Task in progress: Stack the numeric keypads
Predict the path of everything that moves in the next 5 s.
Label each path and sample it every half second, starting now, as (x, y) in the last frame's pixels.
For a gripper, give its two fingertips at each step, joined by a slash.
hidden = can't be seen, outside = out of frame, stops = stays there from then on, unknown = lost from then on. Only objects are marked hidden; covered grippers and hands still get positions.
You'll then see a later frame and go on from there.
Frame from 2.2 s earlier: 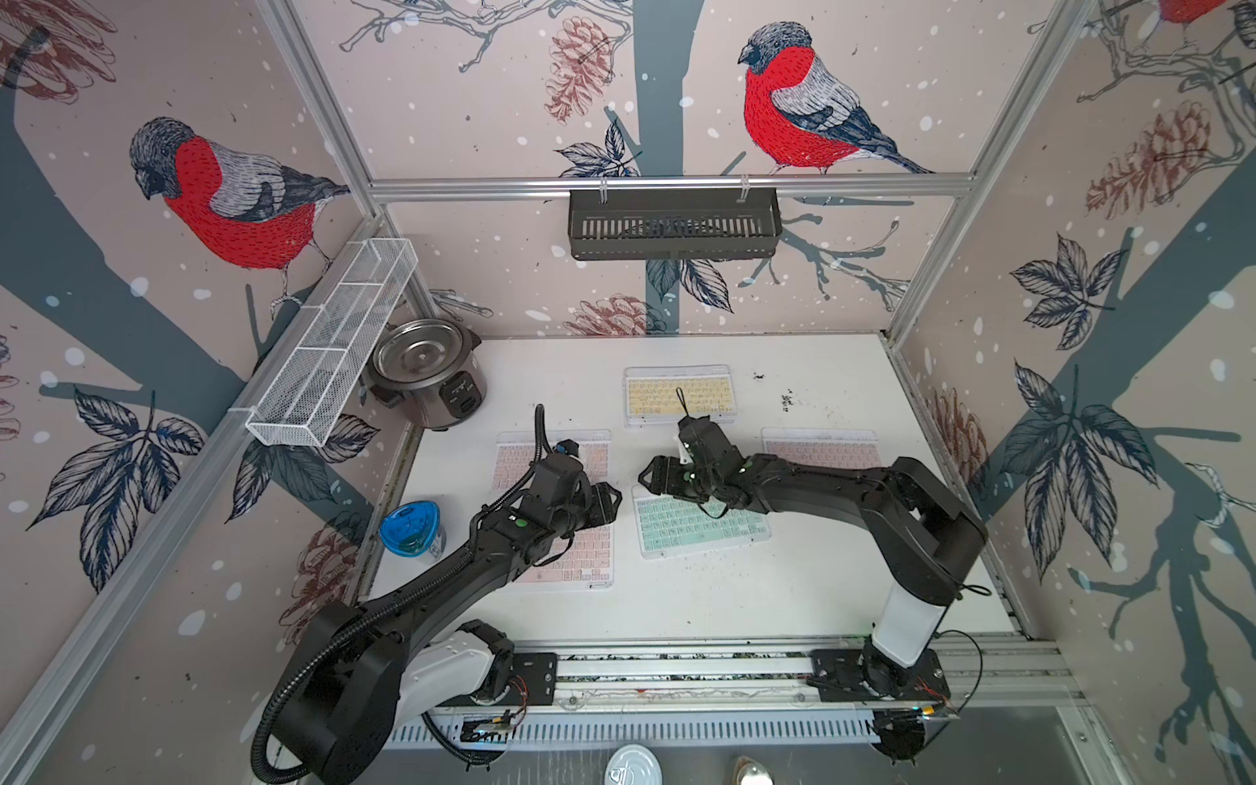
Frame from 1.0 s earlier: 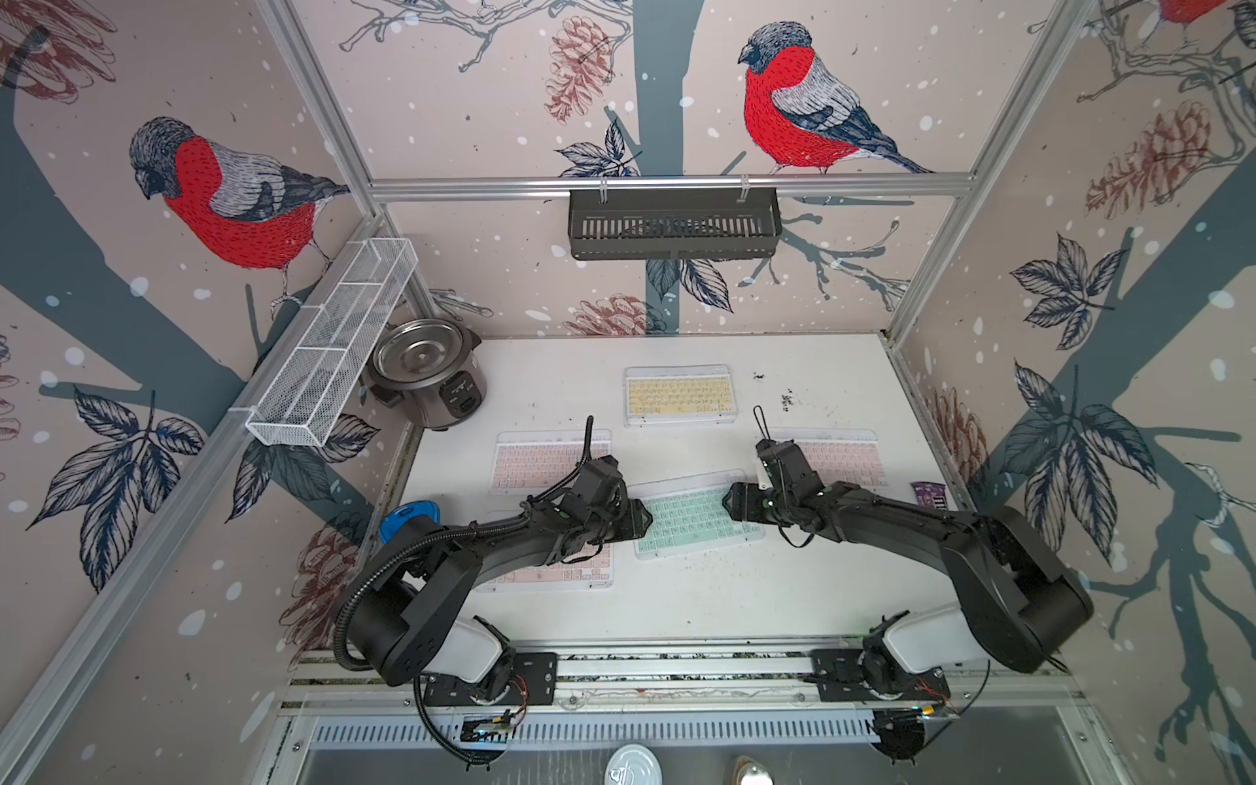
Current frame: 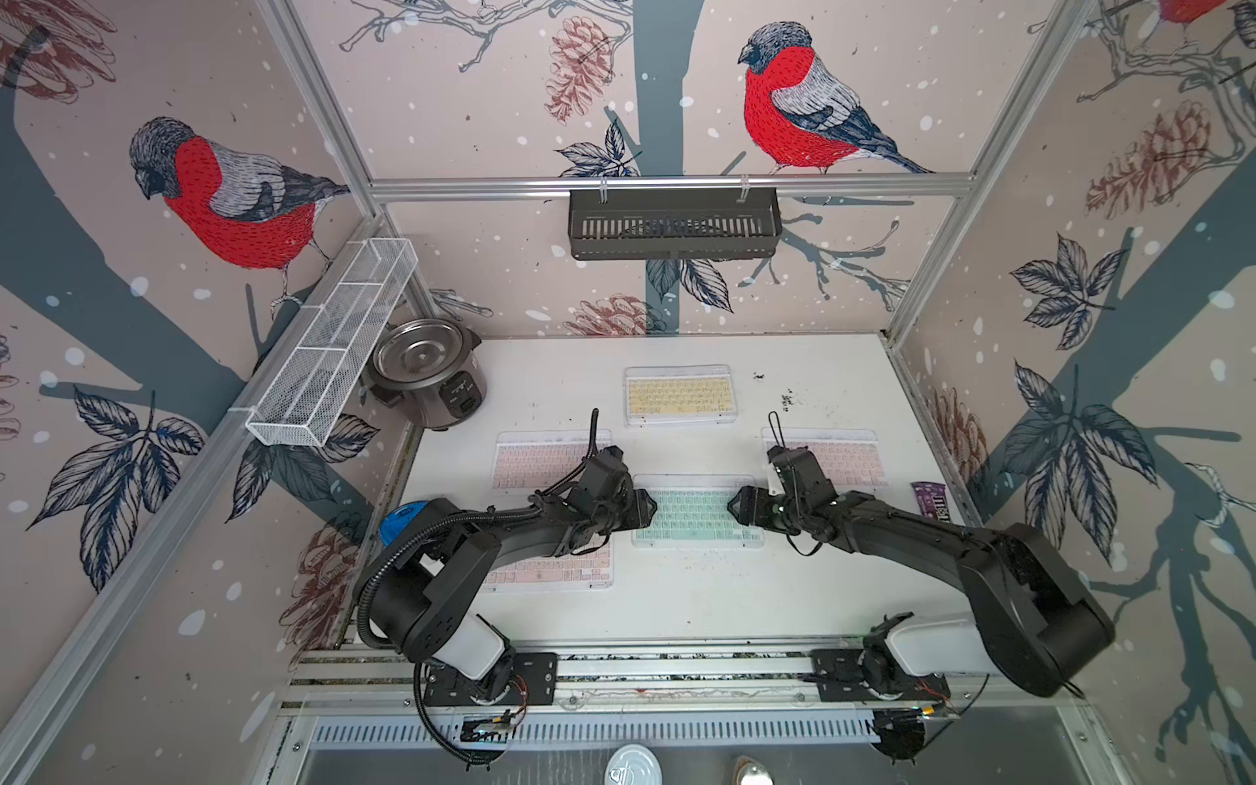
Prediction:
mint green keyboard: (699, 510) (697, 508) (694, 506) (692, 504) (691, 502) (691, 500) (688, 497) (706, 503) (730, 511) (744, 517) (744, 518)
robot's left gripper: (634, 511)/(656, 508) (634, 511)/(655, 508) (632, 509)/(654, 506) (630, 509)/(652, 506) (630, 510)/(652, 507) (630, 510)/(652, 508) (629, 511)/(651, 509) (629, 512)/(651, 510) (636, 515)/(658, 514) (652, 532)/(672, 532) (657, 526)/(677, 525)
robot's right gripper: (729, 507)/(759, 515) (733, 499)/(759, 510) (735, 498)/(757, 511) (735, 494)/(755, 507) (736, 490)/(754, 503) (736, 488)/(753, 502) (736, 482)/(750, 495) (735, 480)/(749, 493) (729, 479)/(738, 489) (742, 465)/(759, 479) (788, 479)/(823, 497)

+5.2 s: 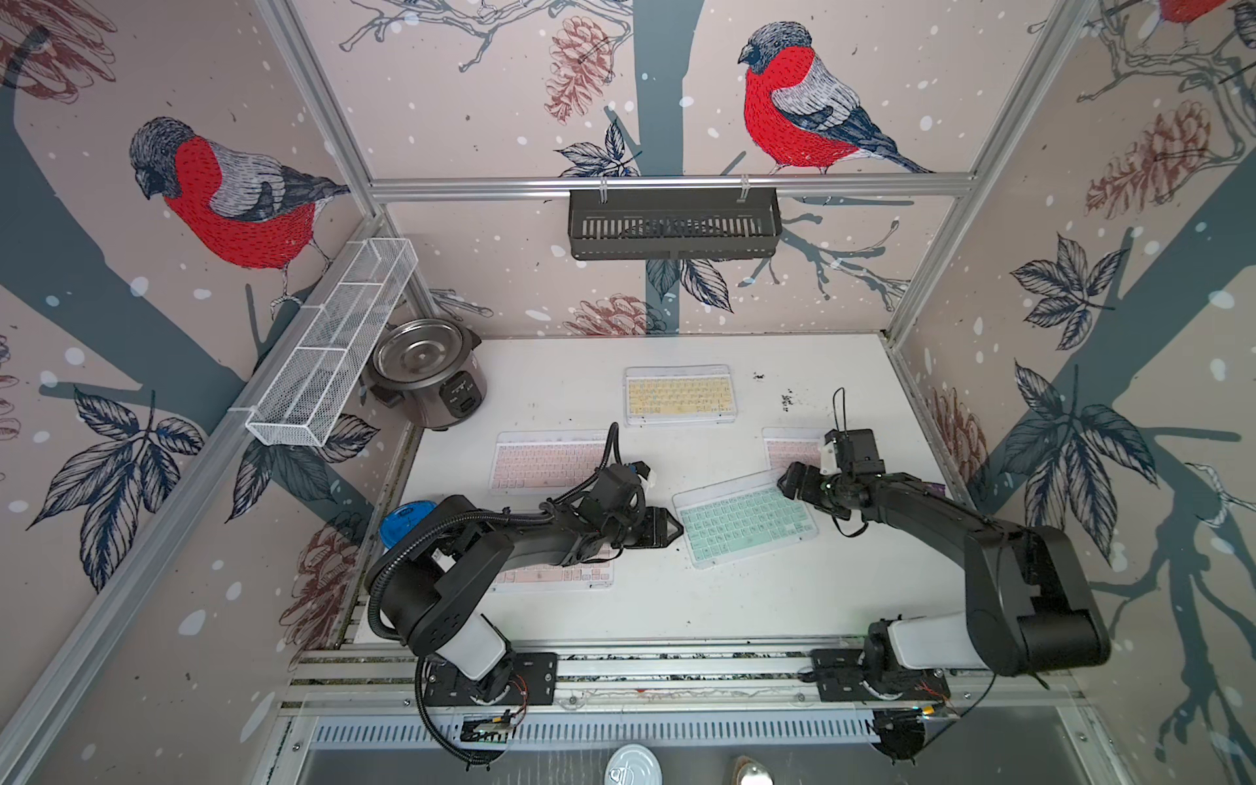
mint green keyboard: (744, 518) (747, 519) (750, 520) (743, 514) (739, 517) (735, 516) (733, 512) (730, 487) (719, 435) (705, 393) (693, 377)
robot's left gripper: (662, 532)/(682, 530) (683, 534)/(702, 532) (685, 532)/(703, 530) (681, 531)/(700, 529) (673, 526)/(691, 524) (661, 524)/(680, 521) (658, 523)/(676, 520) (645, 495)/(665, 491) (602, 491)/(623, 484) (585, 495)/(606, 487) (585, 497)/(606, 488)
robot's right gripper: (779, 484)/(815, 499) (763, 491)/(799, 501) (773, 490)/(804, 503) (774, 477)/(800, 487) (757, 508)/(776, 520) (758, 510)/(772, 520) (766, 515)/(773, 519) (770, 490)/(771, 491) (757, 432)/(758, 432) (739, 386)/(740, 386) (716, 372)/(716, 372)

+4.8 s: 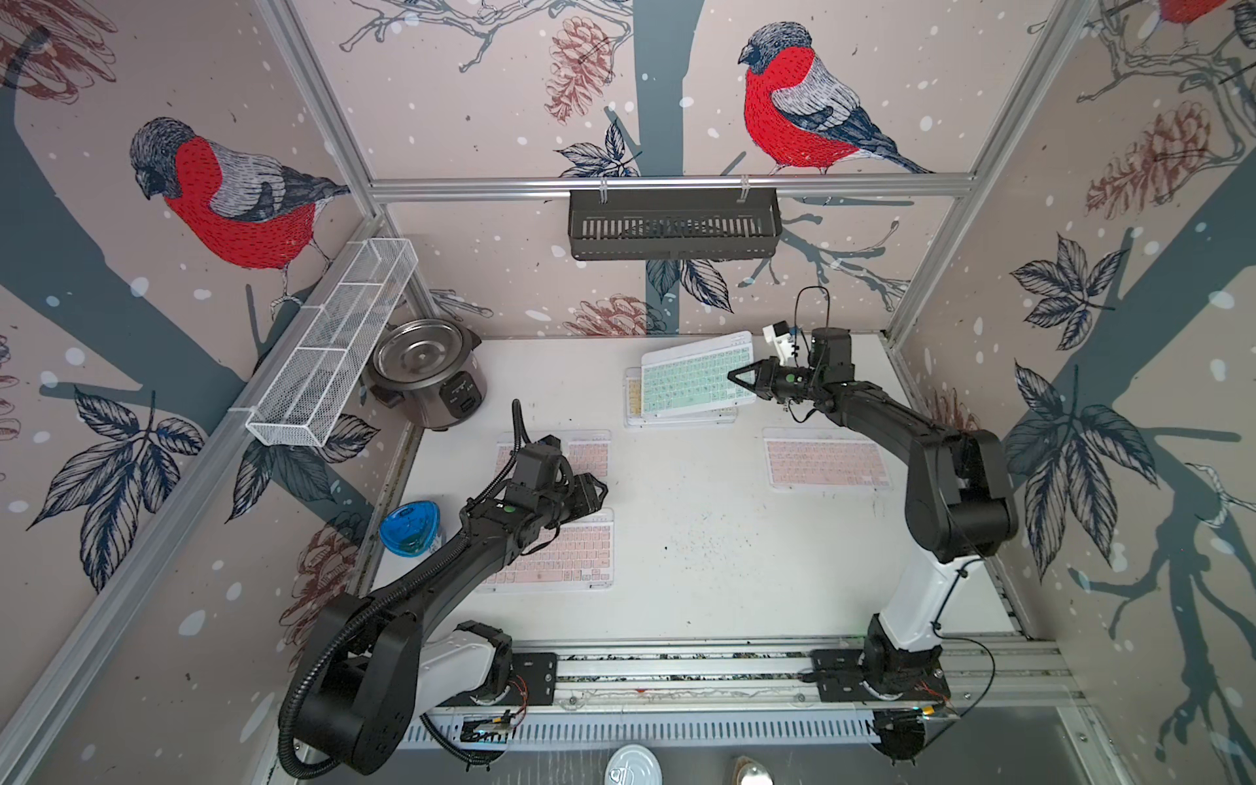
robot's left gripper: (584, 497)/(606, 489) (585, 498)/(607, 490) (587, 502)/(608, 493) (587, 504)/(608, 495) (590, 504)/(610, 495) (591, 502)/(611, 493) (592, 501)/(612, 492) (592, 501)/(613, 492) (592, 500)/(612, 491) (596, 527)/(618, 520) (603, 533)/(626, 526)
robot's right gripper: (728, 375)/(729, 376) (710, 372)/(711, 372) (709, 371)/(711, 374) (710, 373)/(712, 376) (710, 371)/(717, 379) (713, 370)/(724, 380) (715, 372)/(728, 383) (718, 372)/(734, 383) (723, 370)/(741, 380) (720, 399)/(741, 407) (735, 449)/(756, 456)

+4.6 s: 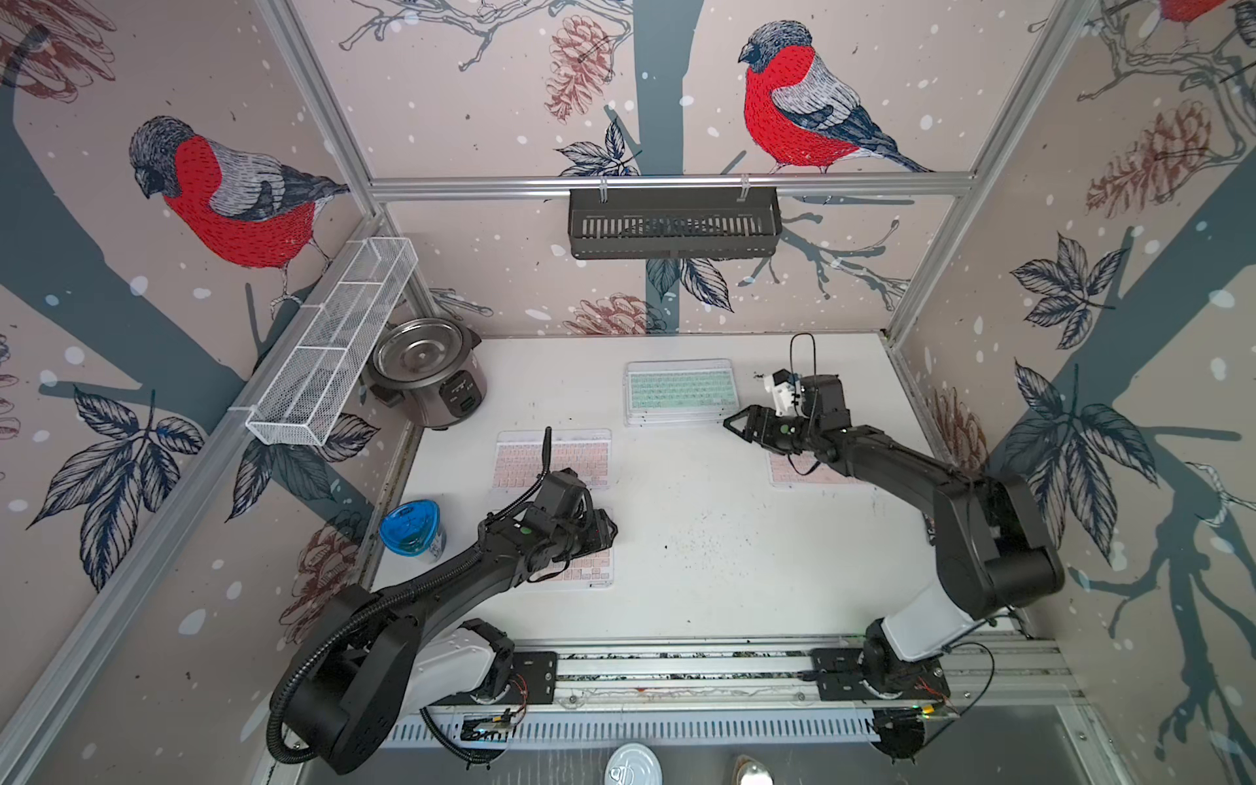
pink keyboard: (546, 551) (565, 546) (616, 524) (636, 522) (655, 520) (661, 520) (662, 520) (666, 521) (682, 523) stops
robot's left gripper: (593, 538)/(616, 530) (612, 529)/(634, 524) (660, 513)/(682, 511) (709, 504)/(730, 503) (623, 504)/(646, 498) (594, 519)/(618, 512) (594, 526)/(618, 520) (603, 522)/(626, 517) (620, 528)/(643, 523) stops
robot's right gripper: (724, 423)/(745, 432) (741, 448)/(762, 456) (750, 448)/(771, 458) (767, 449)/(789, 461) (731, 487)/(760, 492) (715, 512)/(746, 514) (702, 515)/(731, 518) (698, 516)/(727, 519) (722, 515)/(752, 522) stops

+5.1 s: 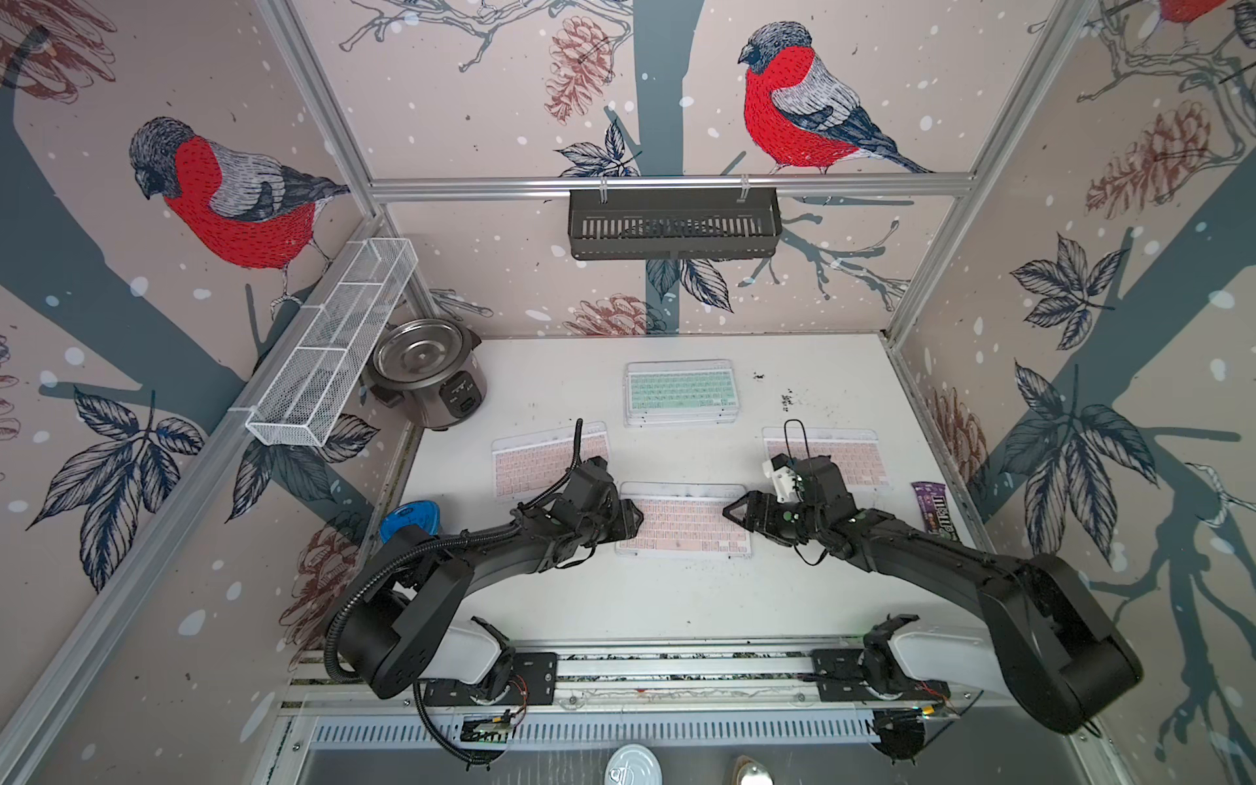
pink keyboard: (683, 522) (681, 517) (682, 521) (689, 523) (692, 522) (696, 508) (700, 501) (701, 501) (701, 502) (704, 498) (714, 477)
robot's left gripper: (621, 525)/(643, 521) (620, 522)/(642, 518) (619, 522)/(641, 518) (626, 530)/(647, 527) (629, 531)/(650, 527) (630, 526)/(651, 523) (644, 537)/(664, 535) (642, 539)/(663, 536) (640, 539)/(661, 536) (631, 534)/(653, 530) (620, 506)/(643, 501)
robot's right gripper: (723, 512)/(746, 523) (723, 507)/(744, 518) (721, 509)/(744, 520) (725, 515)/(754, 524) (722, 514)/(753, 520) (728, 503)/(750, 516) (720, 497)/(731, 503) (730, 501)/(743, 506) (737, 503)/(746, 506) (748, 500)/(749, 501) (759, 479)/(760, 479)

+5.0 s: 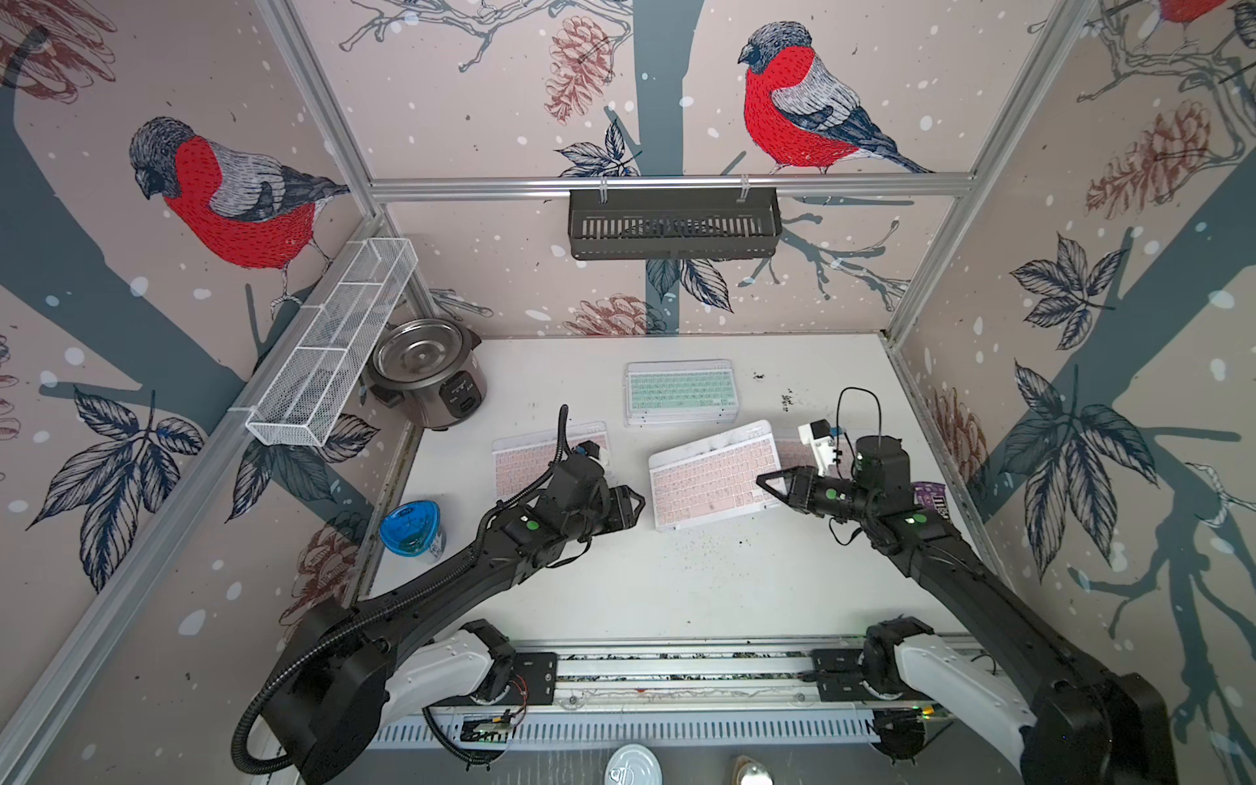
pink keyboard: (714, 477) (728, 424) (722, 381) (695, 371) (687, 368) (683, 370) (683, 374) (683, 377) stops
robot's left gripper: (620, 506)/(643, 501) (587, 487)/(612, 479) (577, 477)/(603, 468) (567, 466)/(592, 456) (567, 465)/(591, 455) (569, 465)/(593, 456) stops
robot's right gripper: (759, 479)/(760, 479) (775, 432)/(776, 433) (764, 388)/(765, 388) (732, 371)/(732, 372) (719, 367)/(720, 368) (716, 370)/(717, 372) (719, 372)/(722, 376) (717, 377)/(720, 381) (718, 374)/(728, 384) (721, 374)/(734, 387) (723, 374)/(739, 387)

